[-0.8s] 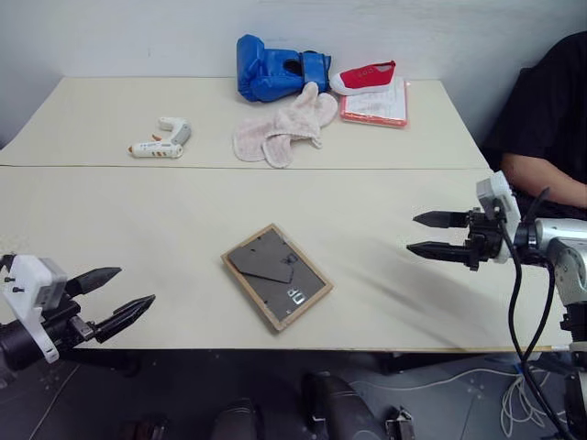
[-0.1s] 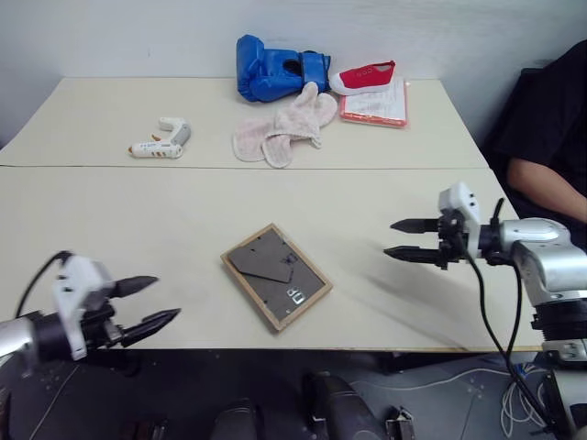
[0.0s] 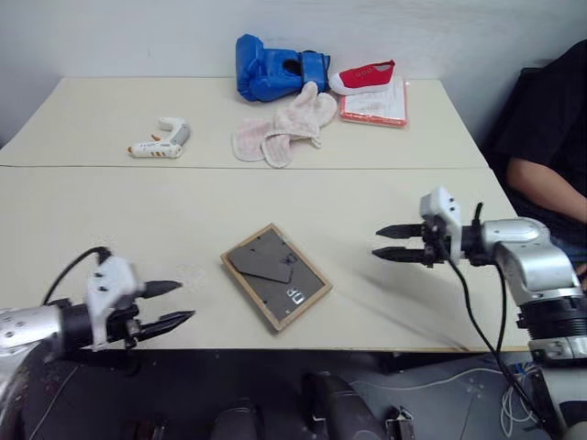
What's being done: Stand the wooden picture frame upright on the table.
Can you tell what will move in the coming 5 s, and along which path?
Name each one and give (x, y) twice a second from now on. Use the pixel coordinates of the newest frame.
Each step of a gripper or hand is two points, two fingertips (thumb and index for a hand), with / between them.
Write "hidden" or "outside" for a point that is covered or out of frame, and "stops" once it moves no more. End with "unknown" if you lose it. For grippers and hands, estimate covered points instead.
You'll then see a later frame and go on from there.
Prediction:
wooden picture frame: (276, 277) (278, 271) (281, 265) (284, 263) (284, 258) (279, 249) (279, 240) (283, 234) (284, 230) (285, 227) (281, 221)
left gripper: (182, 284)/(195, 313) (200, 277)/(210, 297) (218, 270)/(224, 282) (240, 276)/(244, 277) (277, 277)/(282, 276) (275, 273)/(280, 271) (271, 268)/(276, 265) (274, 264)/(278, 261) (273, 259)/(278, 258) (273, 257)/(278, 254) (270, 252)/(275, 249)
right gripper: (375, 233)/(371, 252) (354, 249)/(352, 261) (333, 264)/(332, 270) (322, 268)/(321, 271) (315, 269)/(314, 272) (321, 261)/(321, 266) (308, 229)/(302, 253) (297, 215)/(291, 256) (316, 228)/(313, 234) (321, 231)/(320, 204) (300, 217)/(299, 204)
human hand: outside outside (564, 272)/(573, 286) (566, 274)/(575, 288) (576, 283)/(584, 298) (571, 279)/(580, 293) (568, 276)/(577, 290) (568, 276)/(578, 291) (566, 274)/(575, 288) (560, 269)/(567, 283) (556, 267)/(562, 280)

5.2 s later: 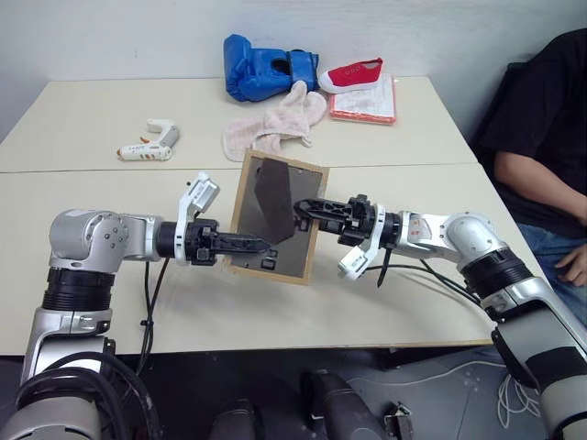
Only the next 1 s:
wooden picture frame: (278, 217) (276, 225) (268, 194)
left gripper: (268, 248)/(272, 246) (191, 214)/(199, 227) (160, 196)/(187, 231)
right gripper: (295, 213)/(293, 205) (297, 218)/(294, 213) (287, 207)/(282, 219)

